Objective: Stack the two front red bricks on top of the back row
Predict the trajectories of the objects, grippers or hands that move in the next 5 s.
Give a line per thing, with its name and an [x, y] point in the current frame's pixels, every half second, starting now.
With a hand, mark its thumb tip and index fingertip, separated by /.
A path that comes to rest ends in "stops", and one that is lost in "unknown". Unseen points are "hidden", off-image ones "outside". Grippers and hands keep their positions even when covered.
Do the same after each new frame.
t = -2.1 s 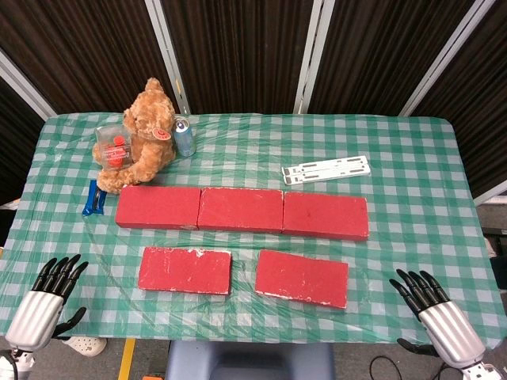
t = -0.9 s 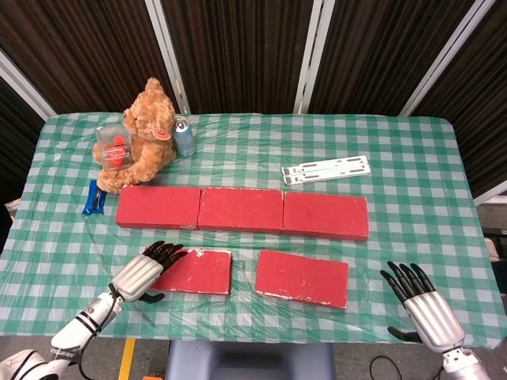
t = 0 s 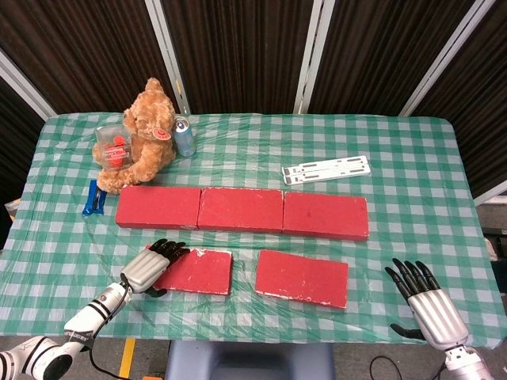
red brick with chipped edges: [186, 270] [186, 269] [183, 250] [182, 227] [207, 206] [206, 201] [202, 203] stops
left robot hand: [166, 291]/[190, 250] [165, 291]/[188, 248] [161, 274]/[183, 228] [159, 252]/[179, 205] [185, 226]/[208, 183] [187, 222]/[208, 179] [184, 224]/[204, 181] stops
right robot hand: [391, 325]/[386, 268] [389, 326]/[383, 269] [392, 323]/[387, 266] [395, 319]/[392, 261] [395, 310]/[394, 253] stops

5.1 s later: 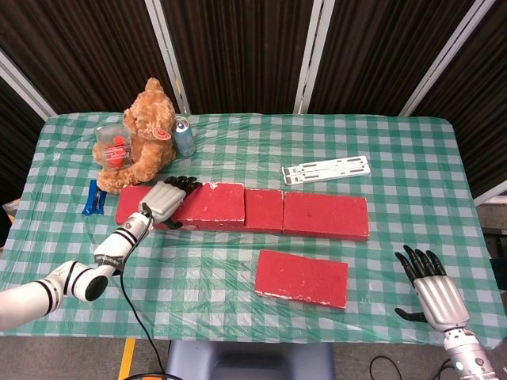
red brick with chipped edges: [302, 279] [302, 279] [302, 279] [302, 279] [302, 279] [301, 275] [298, 230] [299, 200] [297, 192] [293, 202] [297, 205]
left robot hand: [182, 225]/[202, 184] [179, 226]/[200, 184] [149, 247]/[167, 203] [99, 284]/[108, 239] [88, 296]/[92, 250] [87, 296]/[91, 249] [84, 293]/[88, 247] [83, 289]/[87, 243] [82, 286]/[85, 241] [83, 289]/[86, 243] [85, 291]/[90, 245]
right robot hand: [395, 310]/[395, 253] [394, 309]/[394, 253] [370, 313]/[368, 256] [324, 314]/[320, 258] [303, 306]/[300, 253] [302, 300]/[298, 251] [303, 256]/[298, 204] [304, 224]/[297, 175] [301, 213]/[293, 168] [298, 222]/[289, 178] [300, 226]/[293, 181]

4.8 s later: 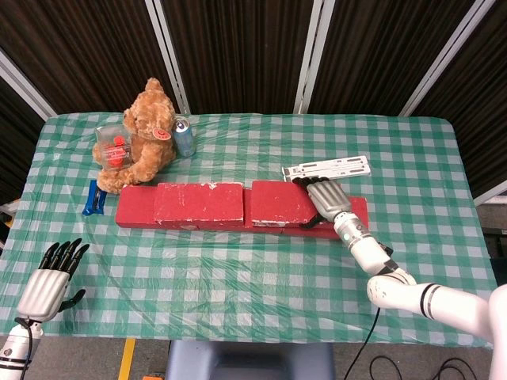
red brick with chipped edges: [296, 204] [297, 206] [293, 207] [290, 207] [288, 207] [288, 207] [288, 207] [288, 207] [288, 207] [287, 207] [284, 209]
right robot hand: [299, 226]/[292, 180] [301, 228]/[294, 182] [297, 229]/[291, 185] [292, 229]/[287, 184] [291, 229]/[286, 180] [291, 229]/[285, 181] [295, 228]/[292, 180] [314, 219]/[321, 171] [335, 214]/[340, 189] [330, 218]/[334, 198] [328, 218]/[331, 199]

